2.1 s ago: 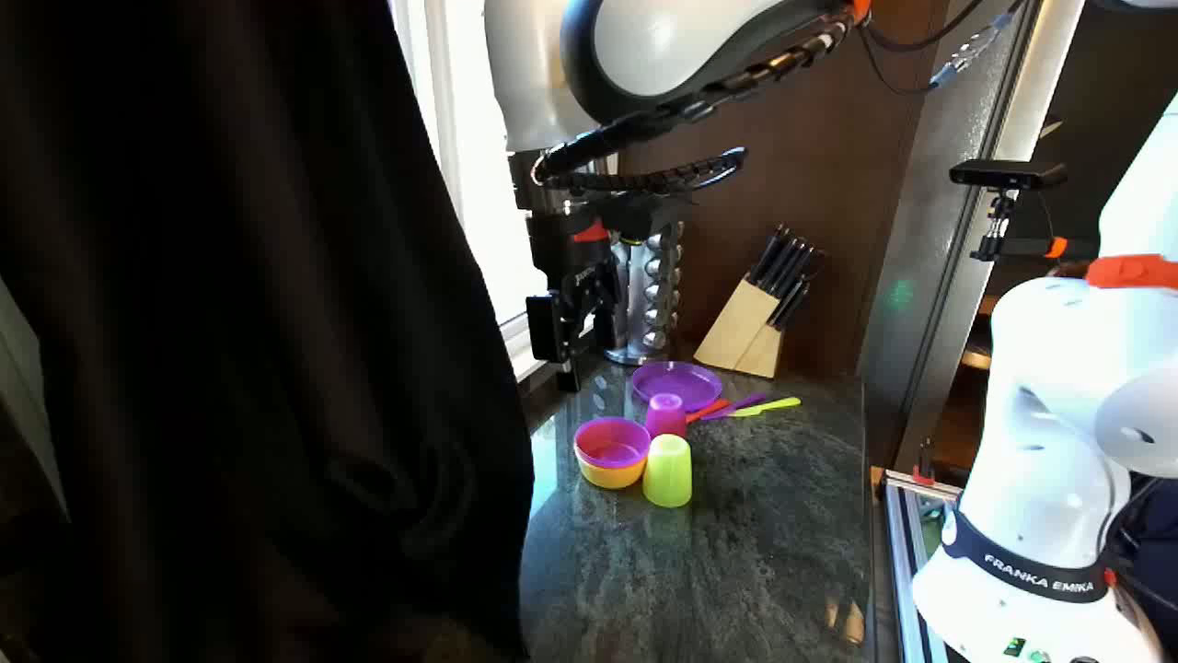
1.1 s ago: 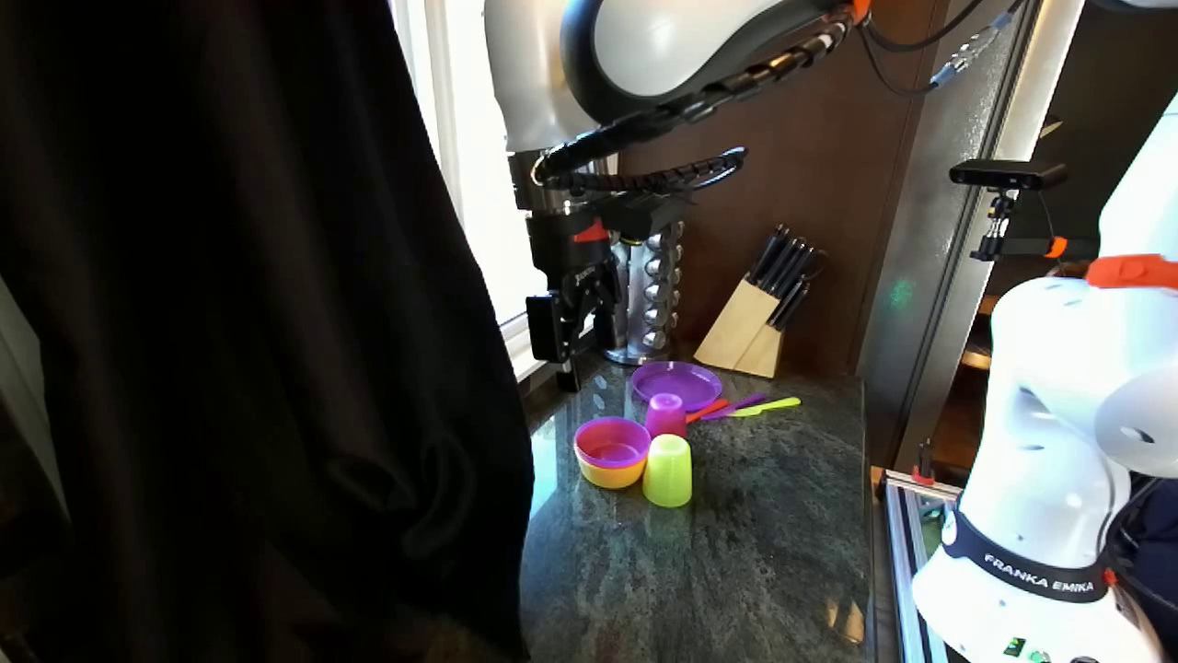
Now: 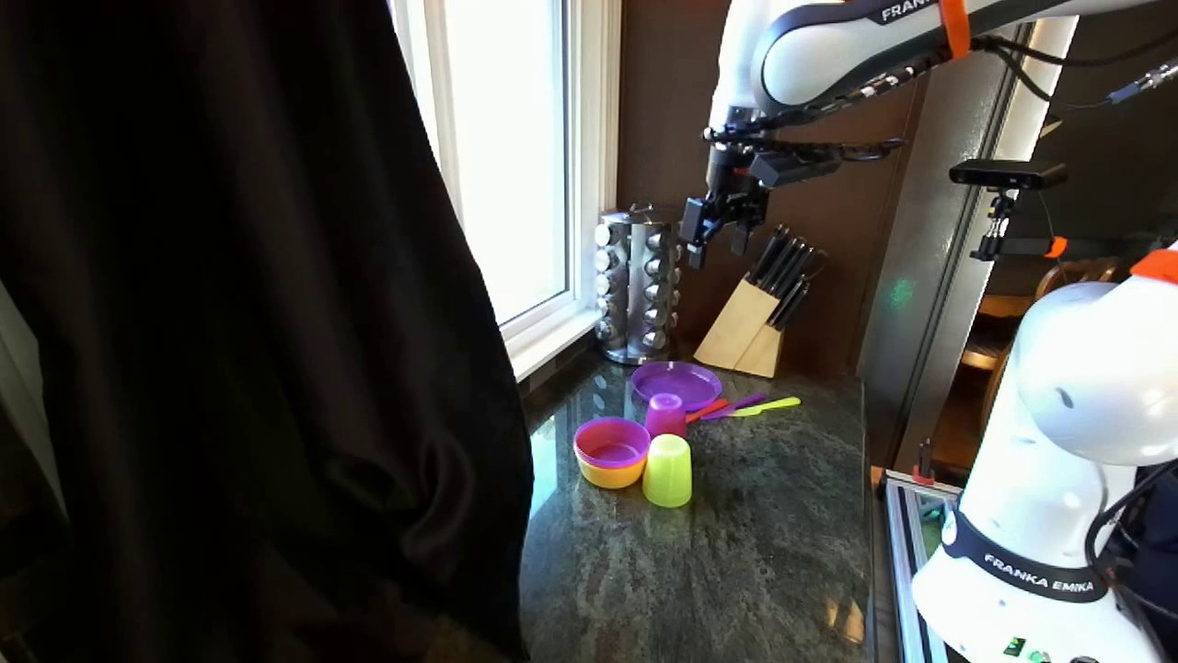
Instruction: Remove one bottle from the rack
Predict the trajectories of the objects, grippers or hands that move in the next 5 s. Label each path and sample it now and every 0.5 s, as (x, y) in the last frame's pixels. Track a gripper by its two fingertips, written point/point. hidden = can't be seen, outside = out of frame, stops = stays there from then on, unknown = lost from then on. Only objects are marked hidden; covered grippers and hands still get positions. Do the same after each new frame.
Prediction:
gripper: (736, 253)/(697, 267) (742, 226)/(706, 238) (737, 223)/(701, 233) (708, 219)/(673, 223) (697, 214)/(667, 223) (689, 231)/(662, 240) (686, 231)/(659, 241) (682, 232)/(655, 243) (671, 241)/(655, 248) stops

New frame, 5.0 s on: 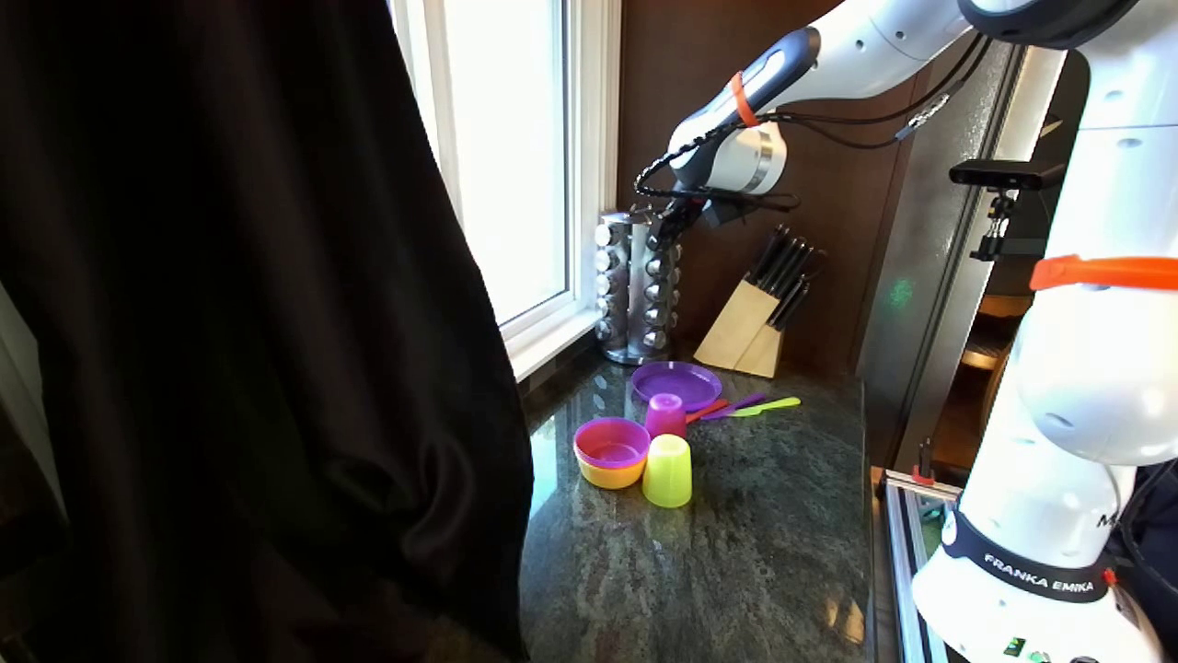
clear spice bottle with silver cap: (650, 241) (653, 241) (655, 241) (658, 242) (660, 243) (663, 244) (668, 245) (674, 246) stops
gripper: (668, 241)/(654, 247) (672, 242)/(658, 248) (678, 243)/(664, 248) (683, 244)/(669, 248) (685, 244)/(670, 248) (689, 247)/(674, 251) (694, 245)/(680, 249) (700, 249)/(686, 252) stops

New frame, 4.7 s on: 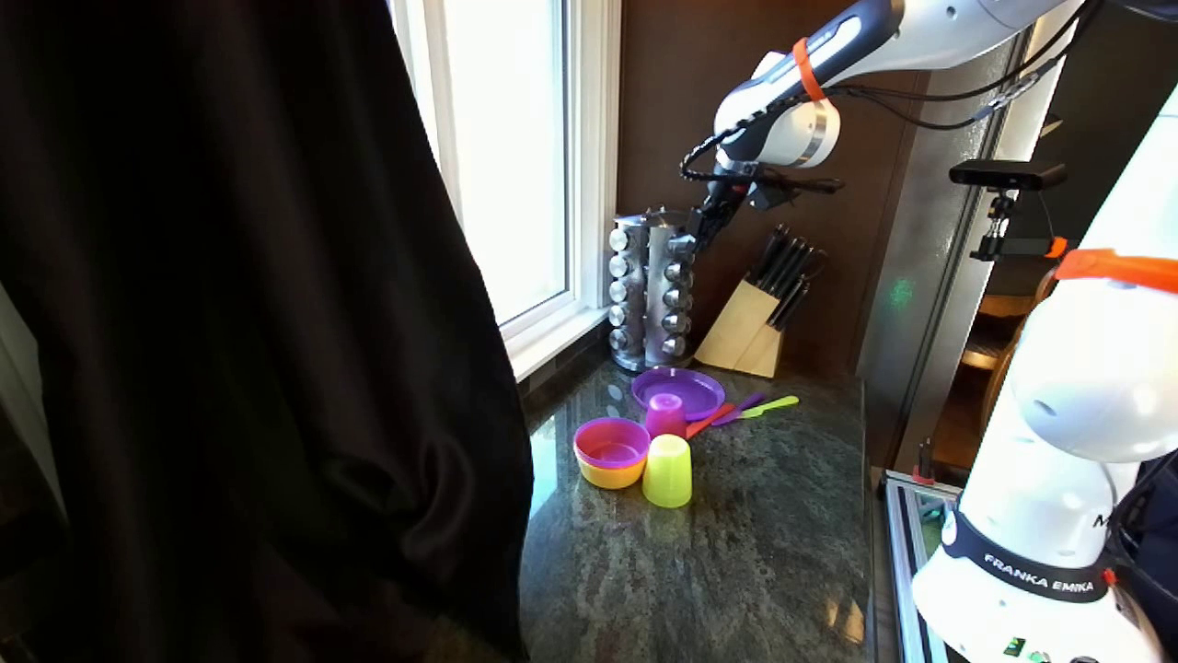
clear spice bottle with silver cap: (677, 247) (683, 249) (690, 249) (699, 251) (710, 259) (719, 274) (724, 293) (726, 307) stops
gripper: (704, 244)/(691, 250) (707, 244)/(697, 252) (710, 244)/(701, 253) (725, 250)/(718, 258) (736, 260)/(729, 265) (746, 262)/(736, 266) (750, 281)/(739, 285) (749, 291)/(736, 294) (745, 292)/(731, 295) stops

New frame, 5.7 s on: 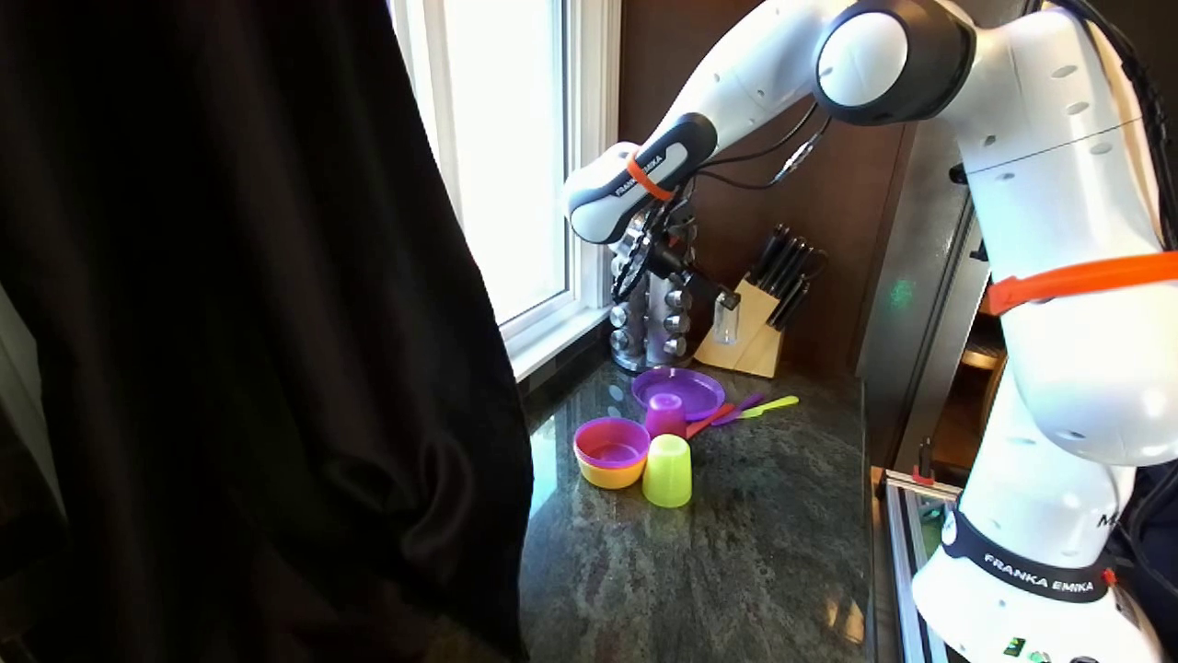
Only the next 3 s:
clear spice bottle with silver cap: (725, 319) (702, 339) (680, 359) (671, 369) (670, 377) stops
gripper: (733, 296)/(736, 303) (707, 310)/(713, 321) (680, 338)/(688, 349) (672, 345)/(680, 356) (673, 352)/(681, 363) (665, 343)/(680, 363) (670, 318)/(682, 336)

